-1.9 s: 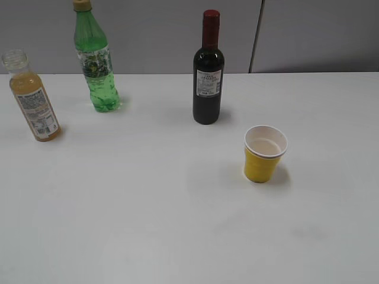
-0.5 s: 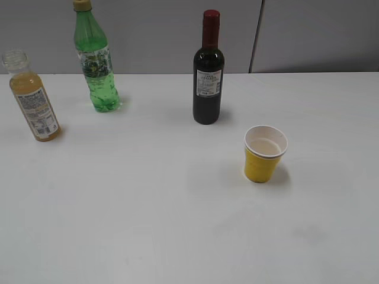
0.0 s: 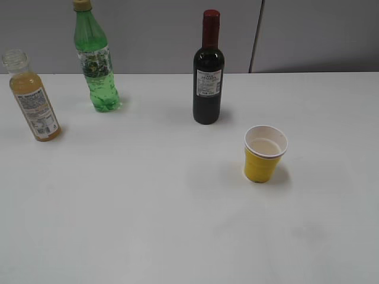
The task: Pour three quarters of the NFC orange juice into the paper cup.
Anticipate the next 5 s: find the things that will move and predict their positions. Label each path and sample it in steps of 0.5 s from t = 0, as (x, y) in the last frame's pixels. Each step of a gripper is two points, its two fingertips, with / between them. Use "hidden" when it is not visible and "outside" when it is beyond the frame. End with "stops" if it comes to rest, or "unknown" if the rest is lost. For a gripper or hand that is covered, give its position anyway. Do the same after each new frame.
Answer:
robot's right gripper: outside outside (374, 102)/outside (340, 120)/outside (313, 139)/(347, 123) (295, 157)/(326, 138) (288, 191)/(320, 173) (281, 190)/(312, 172) (263, 192)/(290, 173) (257, 178)/(282, 160) (249, 187)/(274, 168)

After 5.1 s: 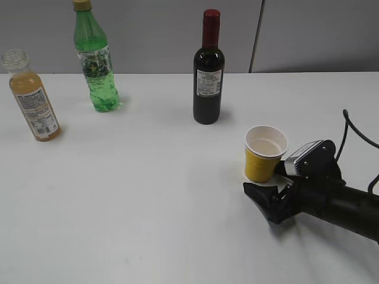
yellow paper cup: (264, 153) (262, 152) (262, 152) (261, 151) (259, 148) (259, 147) (245, 162) (210, 162) (190, 167) (173, 173) (164, 176)
robot's right gripper: (246, 187)/(271, 168) (240, 176)/(266, 160) (236, 170)/(261, 154) (232, 166)/(255, 150) (233, 164)/(252, 151) (235, 163)/(250, 153) (222, 182)/(234, 166) (188, 186)/(195, 166) (153, 186)/(158, 163) (146, 201)/(149, 179) (149, 210)/(153, 180)

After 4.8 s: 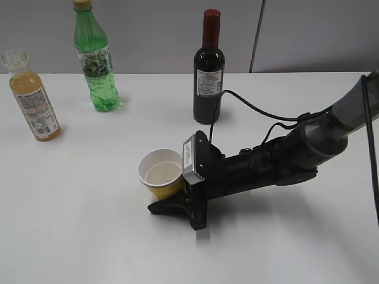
robot's right gripper: (149, 208)/(152, 185) (149, 208)/(154, 179) (149, 207)/(153, 180) (154, 215)/(158, 179) (192, 208)/(196, 174) (226, 170)/(237, 139) (274, 101)/(302, 84) (328, 79)/(364, 72) (356, 80)/outside outside outside

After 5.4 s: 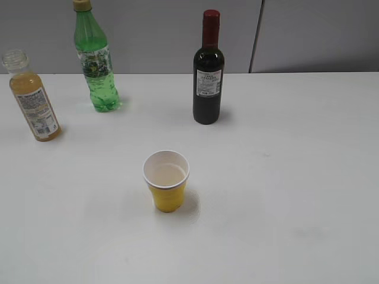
robot's left gripper: outside outside outside outside outside outside outside outside outside outside outside/(18, 96)

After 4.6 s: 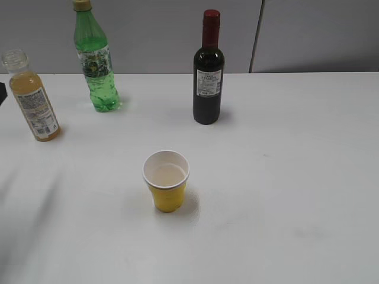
orange juice bottle: (33, 99) (33, 99) (33, 99) (33, 99) (33, 99) (33, 99) (32, 98) (30, 97) (25, 100) (24, 106) (40, 119)
robot's left gripper: outside outside/(20, 99) outside/(35, 104) (10, 102)/(44, 100) (20, 99)/(52, 97) (22, 100)/(53, 98) (25, 101)/(53, 99) (27, 101)/(49, 99) (11, 102)/(35, 99) (14, 105)/(41, 105) (31, 121)/(61, 123)

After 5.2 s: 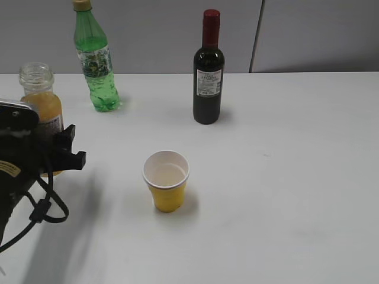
orange juice bottle: (45, 123) (57, 132) (66, 135) (75, 136) (87, 135) (90, 138) (90, 139) (89, 140) (88, 141) stops
robot's left gripper: (35, 125)/(65, 129) (43, 130)/(73, 140) (46, 128)/(73, 144) (51, 123)/(76, 142) (69, 120)/(89, 141) (72, 118)/(87, 142) (73, 118)/(85, 143) (74, 118)/(83, 143) (73, 118)/(81, 144) (69, 119)/(78, 144) (70, 118)/(78, 144)

